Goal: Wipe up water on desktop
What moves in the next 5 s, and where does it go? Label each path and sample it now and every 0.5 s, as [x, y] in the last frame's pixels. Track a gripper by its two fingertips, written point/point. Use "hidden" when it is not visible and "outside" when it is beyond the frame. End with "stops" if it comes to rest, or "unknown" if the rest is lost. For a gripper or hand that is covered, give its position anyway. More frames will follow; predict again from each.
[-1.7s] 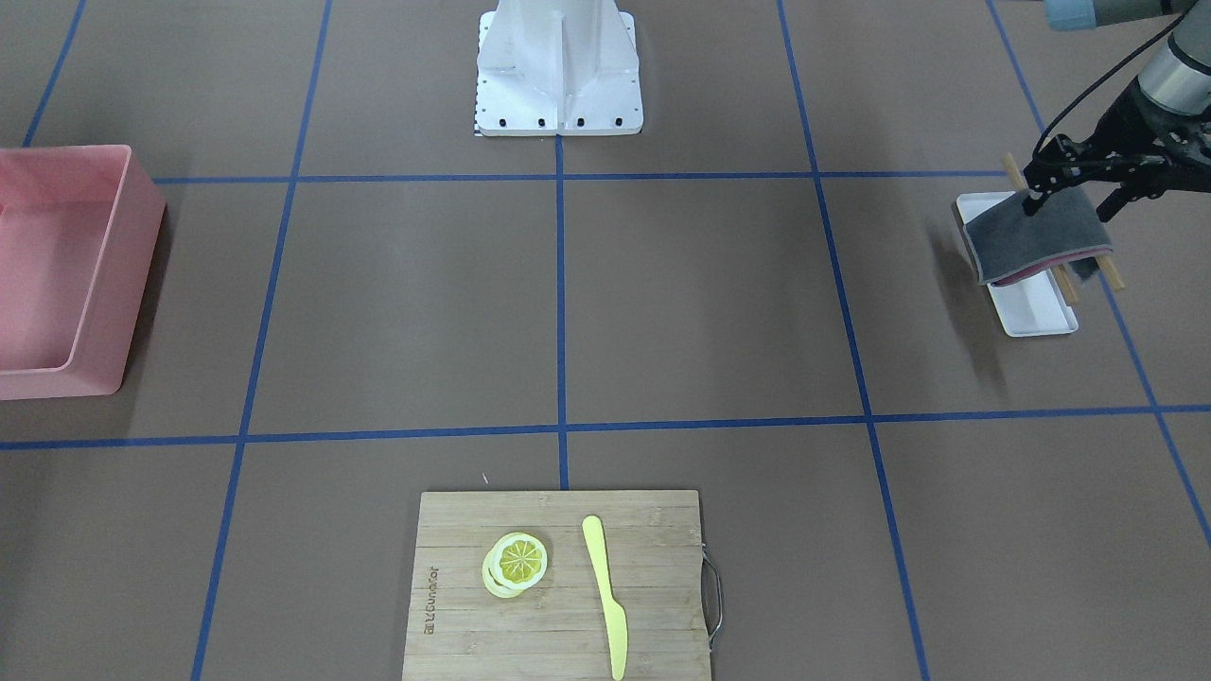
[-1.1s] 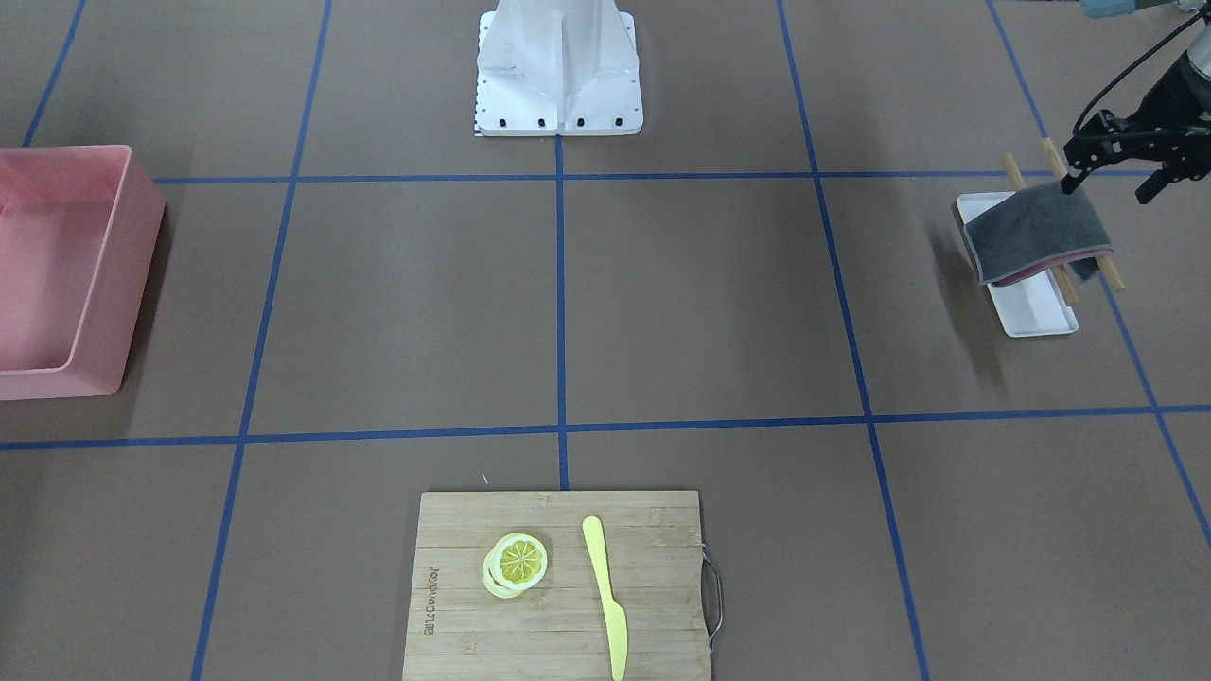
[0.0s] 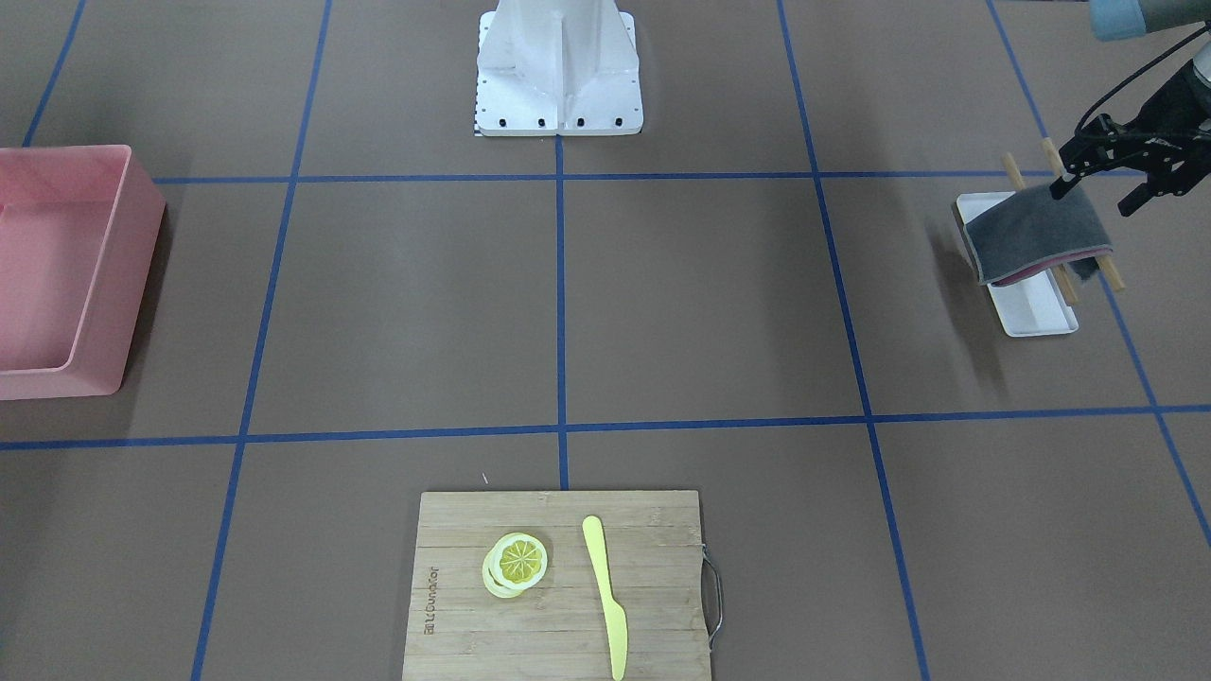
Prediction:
grey cloth with pink underside: [1037, 236] [1037, 236] [1037, 236] [1037, 236] [1037, 236] [1037, 236] [1036, 233] [1028, 220] [1016, 203] [885, 220] [752, 237]
robot's left gripper: [1120, 213]/[1055, 196] [1116, 199]/[1058, 188] [1115, 203]/[1067, 201] [1097, 207]/[1074, 206] [1101, 205]/[1075, 204] [1098, 204]/[1075, 203] [1089, 201]/[1075, 201] [1068, 184]/[1067, 184] [1058, 165]/[1058, 164] [950, 175]/[950, 175] [770, 200]/[770, 200]
robot's right gripper: outside outside outside outside outside outside outside outside outside [76, 222]/outside [289, 223]/[216, 250]

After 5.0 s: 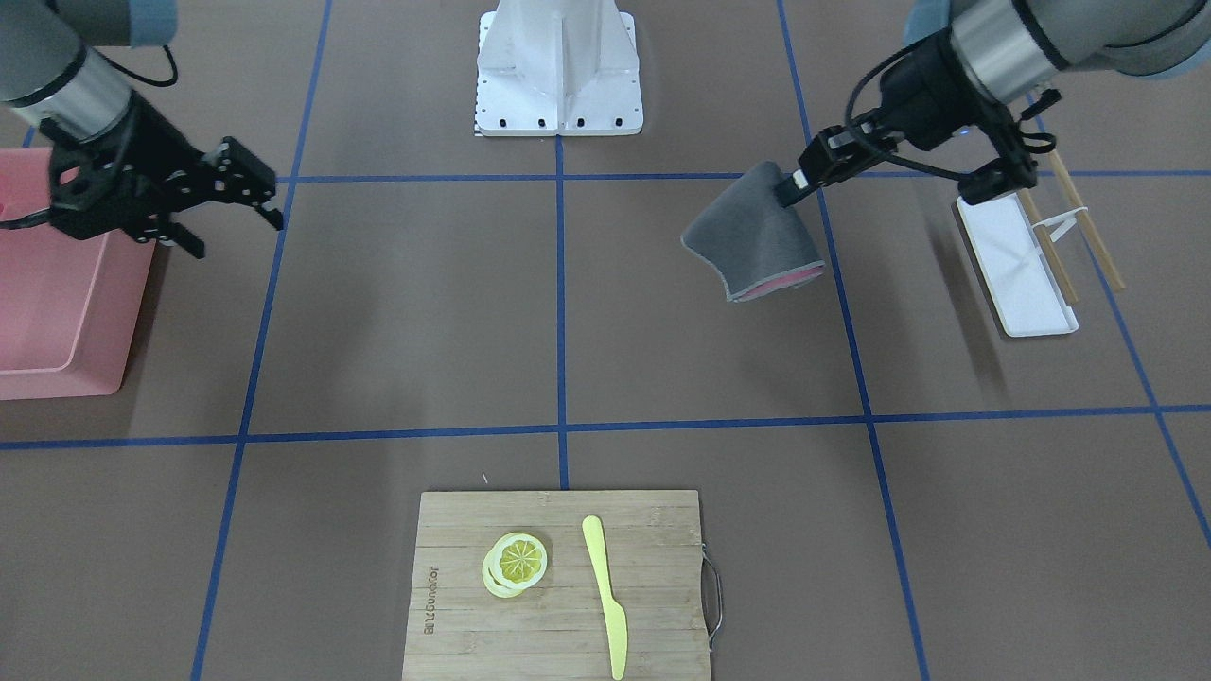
grey cloth with pink underside: [755, 236] [669, 239] [587, 241] [567, 217] [546, 194] [542, 181] [550, 176] [488, 188] [420, 201] [356, 214] [324, 225]
robot's left gripper: [776, 199]/[776, 199] [658, 211]/[658, 211] [599, 201]/[599, 201] [571, 172]/[571, 172] [552, 148]/[552, 148] [541, 139]/[541, 139] [542, 137]/[542, 138] [546, 137]/[541, 138] [599, 145]/[567, 152] [678, 155]/[637, 170] [703, 169]/[666, 188]
robot's right gripper: [279, 225]/[206, 252] [462, 175]/[394, 206] [519, 152]/[455, 185] [550, 158]/[488, 194] [560, 160]/[499, 197] [565, 153]/[506, 190] [547, 168]/[533, 177] [540, 169]/[538, 170] [495, 177]/[492, 178] [369, 200]/[367, 200] [347, 214]/[345, 215]

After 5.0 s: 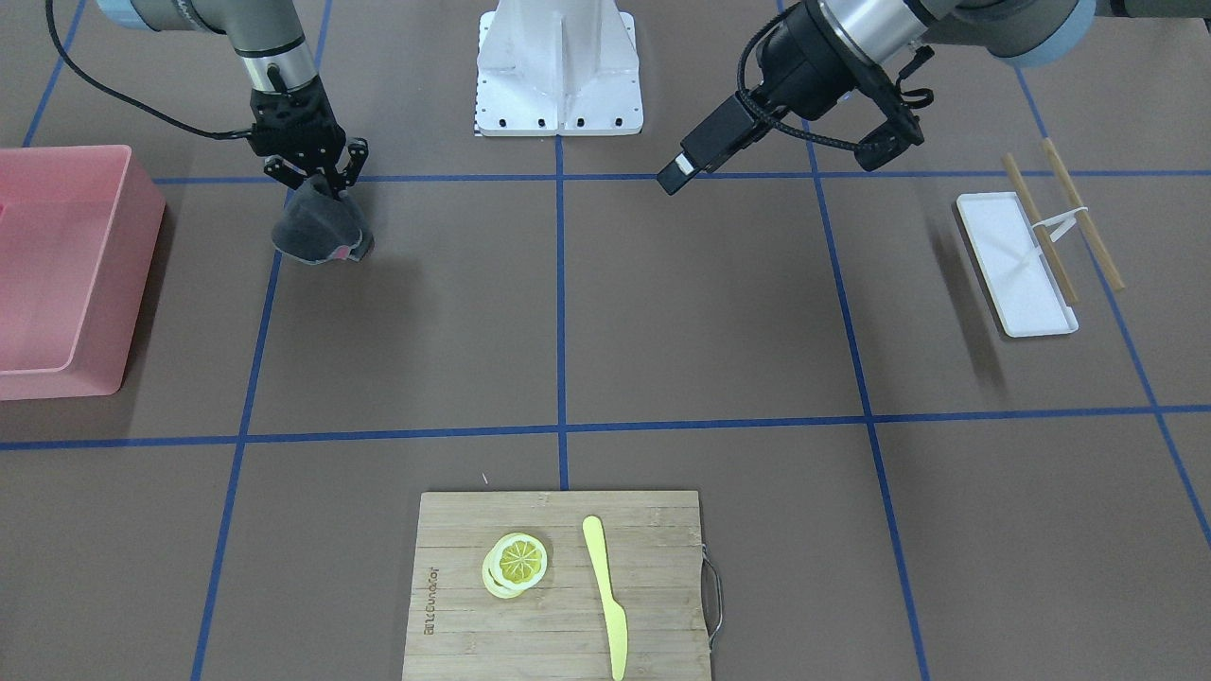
grey cloth with pink underside: [320, 225] [420, 223] [459, 225] [379, 234] [359, 241] [427, 244] [433, 248] [367, 253] [316, 249] [270, 244] [223, 240]
robot's left gripper: [702, 168]/[664, 187] [794, 178]/[758, 198] [909, 190]/[878, 208] [984, 221]/[959, 241] [1008, 235]/[986, 256] [1018, 240]/[995, 261] [1028, 240]/[1006, 260] stops
robot's right gripper: [343, 214]/[341, 214] [491, 206]/[489, 207] [459, 209]/[457, 210] [310, 217]/[308, 217] [397, 219]/[395, 219] [499, 204]/[497, 204] [398, 216]/[395, 217] [343, 218]/[341, 219] [455, 207]/[452, 207] [408, 218]/[406, 219] [272, 209]/[270, 210]

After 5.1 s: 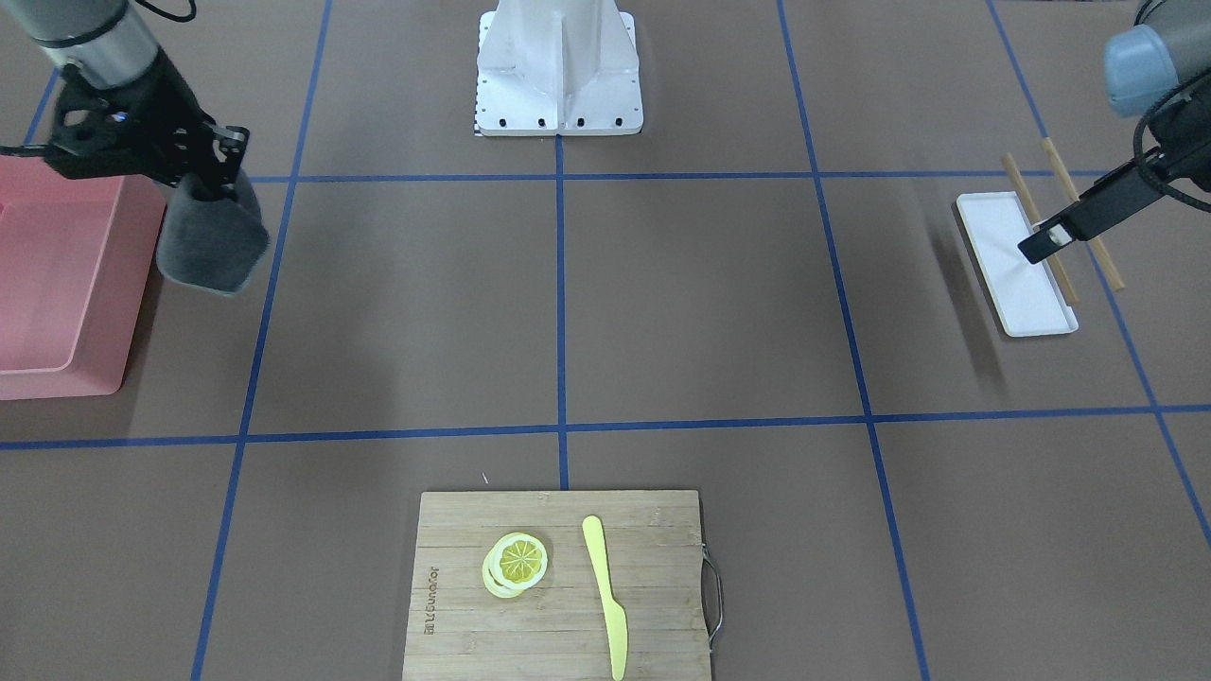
grey cloth with pink underside: [212, 238] [139, 270] [66, 302] [30, 318] stops
robot's left gripper: [1039, 239]/[1017, 258] [1048, 240]/[1028, 260] [1051, 241]/[1031, 261] [1057, 242]/[1037, 262] [1118, 259]/[1090, 268] outside/[1165, 289] outside/[1176, 252] outside/[1177, 211] outside/[1188, 194] outside/[1193, 195] outside
robot's right gripper: [230, 206]/[227, 206] outside outside outside outside outside outside outside outside outside outside

